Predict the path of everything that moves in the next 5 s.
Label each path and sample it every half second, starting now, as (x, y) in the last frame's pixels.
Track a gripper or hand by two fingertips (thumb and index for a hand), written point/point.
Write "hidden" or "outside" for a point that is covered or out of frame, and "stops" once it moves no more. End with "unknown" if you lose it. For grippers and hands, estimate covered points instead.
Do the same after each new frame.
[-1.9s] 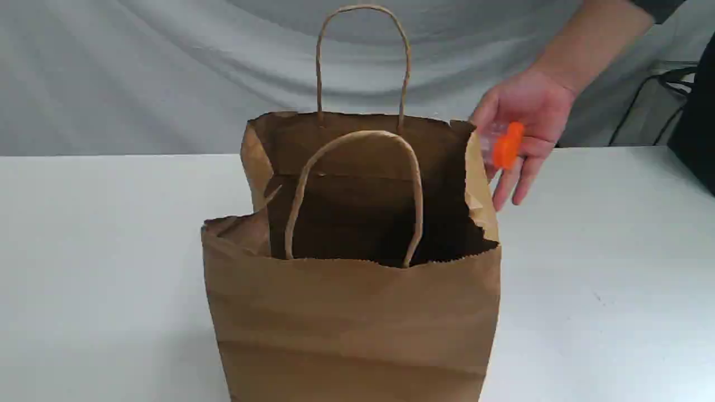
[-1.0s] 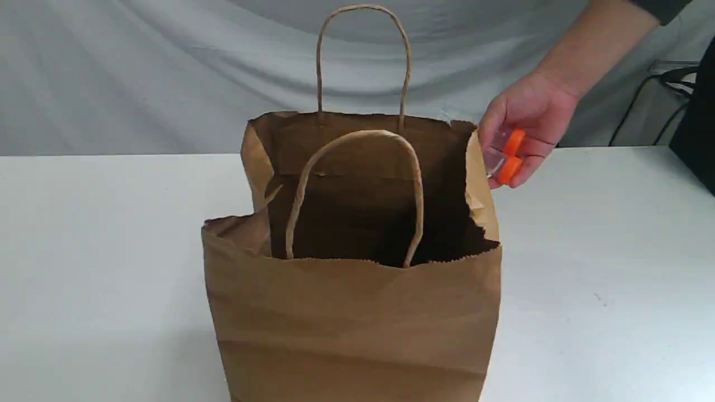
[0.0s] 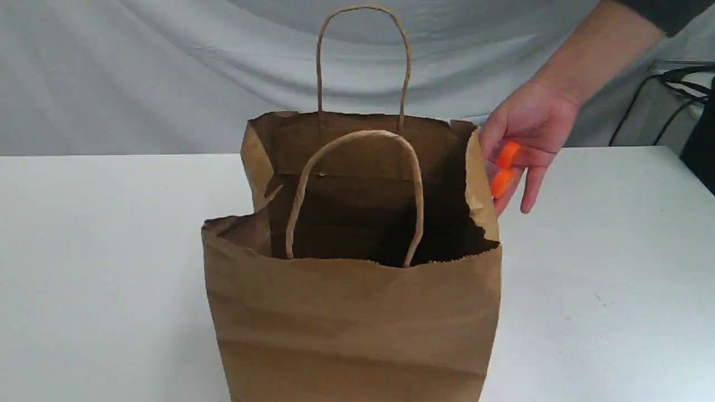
clear tube with orange cap: (476, 145) (473, 130) (466, 118) (456, 110) (454, 100) (451, 90) (451, 86) (452, 85) (452, 85) (473, 91) (485, 93)
clear tube with orange cap: (470, 169) (471, 157) (467, 146) (459, 136) (456, 125) (453, 114) (452, 109) (453, 108) (454, 107) (479, 116) (490, 121)
left gripper: outside outside (286, 201)/(265, 139) (342, 187)/(311, 123) (346, 186)/(325, 145) (349, 186)/(339, 166) (352, 185)/(345, 174) stops
right gripper: outside outside outside outside outside outside outside outside (432, 98)/(442, 106) (404, 126)/(414, 129) (397, 135)/(409, 135)
human hand: (478, 157)/(475, 202) (473, 145)/(475, 187) (464, 133)/(469, 171) (453, 124)/(461, 157) (449, 118)/(460, 149) (445, 112)/(459, 140) (443, 110)/(460, 136) (443, 111)/(461, 135) (442, 112)/(461, 134) (472, 118)/(487, 144) (479, 128)/(495, 149)

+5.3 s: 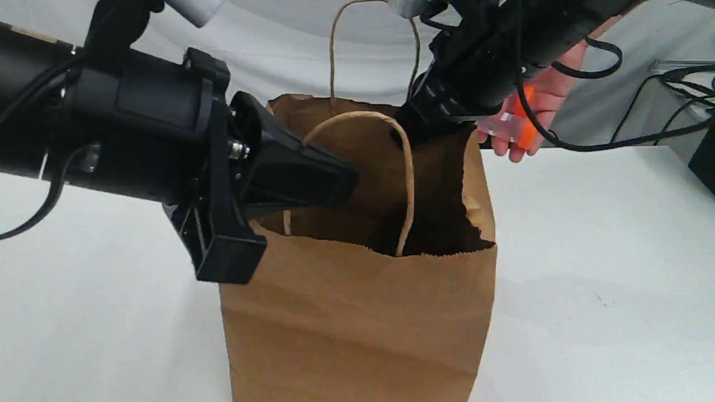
brown paper bag: (361, 265) (342, 260) (283, 255) (267, 255) (279, 254) (298, 251) (326, 239) (343, 246) (375, 252) stops
clear tube with orange cap: (492, 93) (495, 74) (391, 10) hidden hidden hidden hidden hidden hidden hidden hidden
clear tube with orange cap: (495, 124) (473, 100) (388, 19) hidden hidden hidden hidden hidden hidden hidden hidden
left gripper: (354, 184)/(346, 174) (387, 130)/(380, 116) (400, 24)/(394, 13) (402, 11)/(395, 1) (394, 22)/(387, 11) (380, 41)/(373, 29) (361, 117)/(353, 106) (347, 137)/(340, 126) (355, 138)/(347, 127) (362, 131)/(354, 119) (320, 95)/(313, 83)
right gripper: (397, 137)/(409, 136) (389, 133)/(402, 135) (386, 152)/(399, 157) (383, 155)/(397, 162) (378, 149)/(392, 154) (370, 140)/(383, 140) (398, 115)/(410, 114) (414, 130)/(426, 128) (419, 136)/(431, 134) (423, 144)/(436, 140) (459, 116)/(469, 121)
human hand: (479, 135)/(498, 152) (467, 102)/(478, 123) (400, 39)/(416, 40) outside outside outside outside outside outside outside outside

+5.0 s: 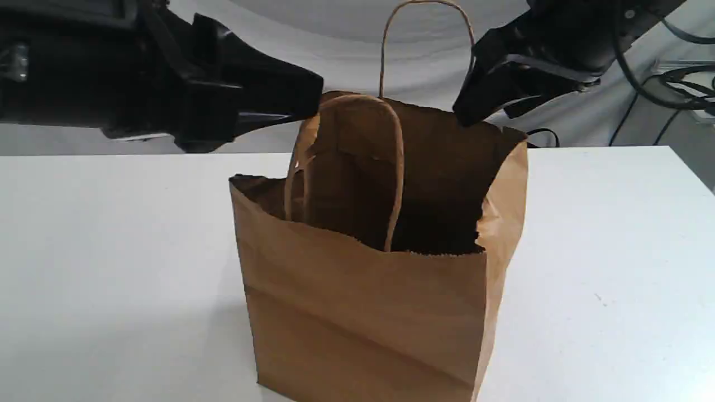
left gripper: (320, 95)/(313, 83) (194, 178)/(187, 162) (82, 191)/(76, 172) outside (10, 272)/(2, 246) stops
right gripper: (459, 116)/(469, 121) (516, 61)/(524, 71) (589, 78)/(593, 95) (627, 98)/(628, 118) (627, 98)/(628, 118) outside outside outside outside outside outside

